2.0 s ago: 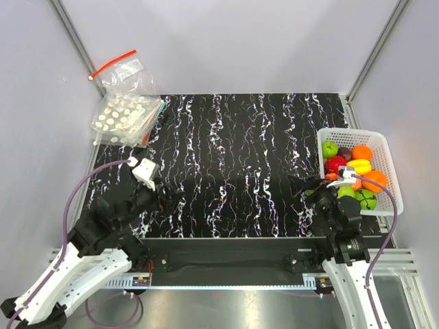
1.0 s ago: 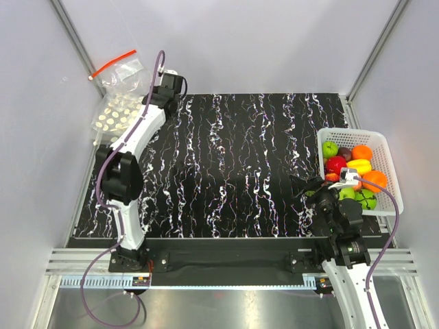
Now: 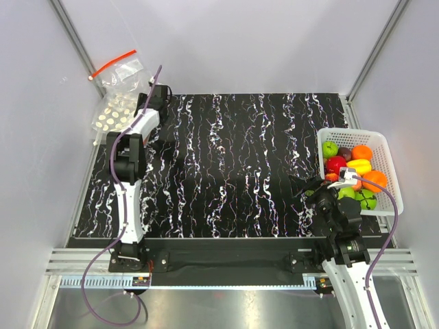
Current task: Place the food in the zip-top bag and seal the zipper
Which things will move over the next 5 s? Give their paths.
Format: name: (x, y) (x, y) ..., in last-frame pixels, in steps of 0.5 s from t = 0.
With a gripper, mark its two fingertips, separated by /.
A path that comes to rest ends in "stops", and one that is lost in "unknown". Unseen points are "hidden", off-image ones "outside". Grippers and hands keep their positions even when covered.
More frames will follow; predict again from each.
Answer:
clear zip-top bag with white dots: (123, 117) (123, 116) (123, 116) (122, 116) (122, 115) (128, 114) (131, 106) (148, 115) (193, 168) (198, 173) (199, 173)
clear bag with orange zipper: (125, 81) (125, 81) (125, 81) (125, 81) (125, 80) (132, 77) (133, 79) (141, 82) stops
robot's left gripper: (134, 116)/(143, 119) (135, 120)/(147, 123) (140, 120)/(152, 125) (134, 121)/(143, 124) (138, 120)/(139, 120) (138, 111)/(138, 111) (125, 89)/(125, 89) (159, 105)/(161, 104) (216, 160)/(221, 161) (216, 174)/(232, 182) (210, 175)/(223, 182)
robot's right gripper: (290, 175)/(308, 178) (290, 175)/(308, 178) (290, 175)/(308, 178) (290, 175)/(308, 178) (290, 175)/(307, 178) (289, 175)/(307, 178) (289, 175)/(306, 178) (288, 175)/(306, 178) (288, 175)/(306, 178) (283, 175)/(296, 177) (272, 169)/(278, 172)

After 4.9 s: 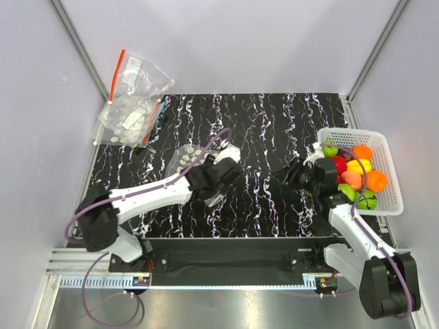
clear zip-top bag with white dots: (199, 173) (200, 173) (202, 173) (203, 173) (203, 173) (201, 172) (198, 170) (202, 170) (224, 170) (235, 171) (237, 171)
robot's left gripper: (208, 175)/(221, 182) (221, 176)/(232, 184) (225, 175)/(233, 182) (225, 175)/(231, 181) (226, 174)/(233, 181) (226, 174)/(233, 181) (223, 178)/(225, 179) (221, 176)/(221, 176) (242, 171)/(242, 171) (250, 174)/(250, 174) (252, 171)/(252, 171)
robot's right gripper: (272, 173)/(278, 176) (277, 172)/(284, 173) (282, 170)/(290, 171) (282, 170)/(290, 171) (281, 171)/(290, 173) (281, 171)/(290, 173) (281, 171)/(290, 173) (280, 172)/(288, 173) (262, 180)/(272, 180) (259, 167)/(267, 169) (259, 168)/(265, 170)

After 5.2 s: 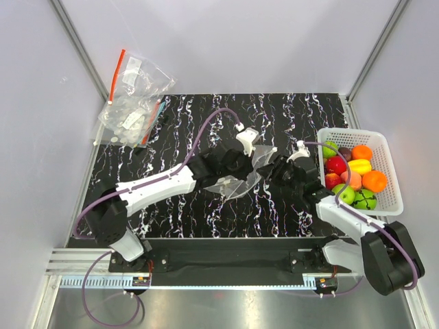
clear zip-top bag with white dots: (238, 171) (239, 160) (246, 158) (245, 159) (245, 159) (245, 156) (242, 152) (240, 151) (246, 156) (247, 160) (246, 162)
robot's left gripper: (252, 169)/(252, 169) (243, 147)/(244, 147) (228, 143)/(243, 151) (232, 150)/(232, 151) (221, 142)/(221, 142) (229, 145)/(229, 145) (228, 140)/(228, 140) (229, 141)/(229, 141) (237, 147)/(237, 147) (239, 151)/(239, 151) (239, 153)/(239, 153)
robot's right gripper: (258, 170)/(263, 172) (257, 149)/(257, 149) (253, 150)/(253, 150) (258, 153)/(258, 153) (264, 158)/(276, 160) (274, 163)/(297, 168) (296, 156)/(320, 168) (329, 154)/(347, 172) (331, 153)/(345, 170) (329, 156)/(342, 171) (332, 158)/(342, 171)

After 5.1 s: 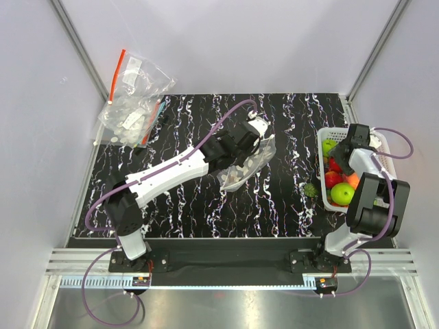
clear zip-top bag with white dots: (246, 162) (251, 161) (256, 161) (260, 161) (264, 161) (266, 163) (266, 163) (267, 161) (267, 160) (264, 157) (255, 151)
bright red fruit: (338, 163) (327, 154) (311, 148) (291, 154) (285, 158) (284, 160) (279, 163) (269, 165) (259, 168) (251, 168) (242, 163)
robot's left gripper: (239, 153)/(239, 153) (241, 154)/(241, 154) (253, 152)/(253, 152) (263, 149)/(263, 149) (268, 152)/(268, 152) (270, 155)/(270, 155) (273, 154)/(273, 154) (270, 152)/(270, 152) (268, 149)/(268, 149) (261, 144)/(261, 144) (233, 132)/(233, 132)
robot's right gripper: (333, 158)/(343, 170) (335, 143)/(348, 155) (306, 148)/(317, 155) (289, 157)/(296, 160) (283, 160)/(290, 165) (281, 161)/(290, 168) (279, 159)/(291, 169) (285, 157)/(297, 164) (284, 162)/(297, 170) (285, 158)/(285, 158) (284, 152)/(288, 154)

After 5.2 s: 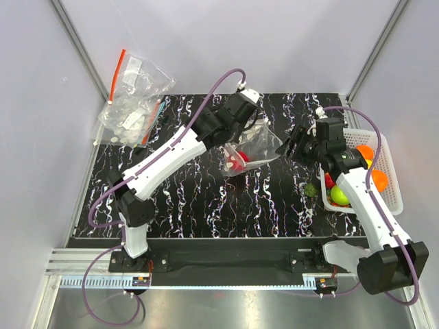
clear zip-top bag with white dots: (251, 149) (247, 150) (249, 152) (249, 153) (250, 156) (249, 156) (250, 157) (253, 159) (255, 159) (257, 161) (261, 162)
bright red fruit: (239, 161) (238, 163) (241, 164) (241, 164) (241, 166) (240, 166) (242, 167) (245, 168) (247, 168) (246, 170) (251, 173)
bumpy green fruit: hidden hidden (329, 149) (329, 149) (329, 149) (330, 149) (324, 146) (307, 149) (287, 161) (281, 157) (273, 156)
robot's left gripper: (230, 130)/(230, 130) (237, 133)/(237, 133) (242, 135)/(242, 135) (242, 138)/(242, 138) (242, 141)/(242, 141) (241, 141)/(241, 141) (242, 140)/(242, 140) (248, 143)/(248, 143) (251, 143)/(251, 143) (251, 145)/(251, 145) (254, 146)/(254, 146)
robot's right gripper: (277, 151)/(292, 157) (283, 151)/(301, 158) (316, 142)/(332, 154) (331, 137)/(344, 155) (326, 142)/(336, 160) (329, 143)/(336, 155) (337, 133)/(345, 145) (296, 143)/(308, 151) (282, 157)/(295, 160) (277, 152)/(288, 155) (269, 150)/(279, 154)

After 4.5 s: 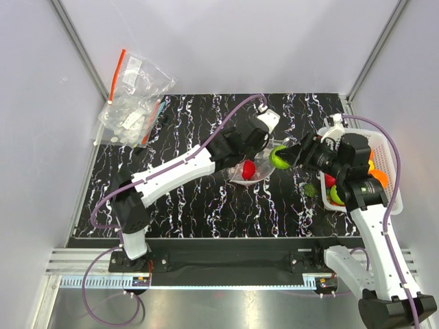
bumpy green fruit: (281, 157) (273, 156) (265, 170) (256, 180) (253, 180) (252, 181) stops
robot's left gripper: (251, 145)/(251, 145) (254, 146)/(254, 146) (255, 148)/(255, 148) (254, 149)/(255, 149) (251, 147)/(252, 147) (250, 150)/(250, 150) (251, 152)/(251, 152) stops
robot's right gripper: (277, 152)/(288, 155) (269, 150)/(279, 154) (269, 151)/(281, 156) (269, 149)/(287, 157) (288, 142)/(305, 150) (324, 136)/(341, 149) (334, 130)/(351, 145) (338, 140)/(353, 154) (337, 146)/(353, 158) (339, 147)/(352, 156) (335, 129)/(349, 140)

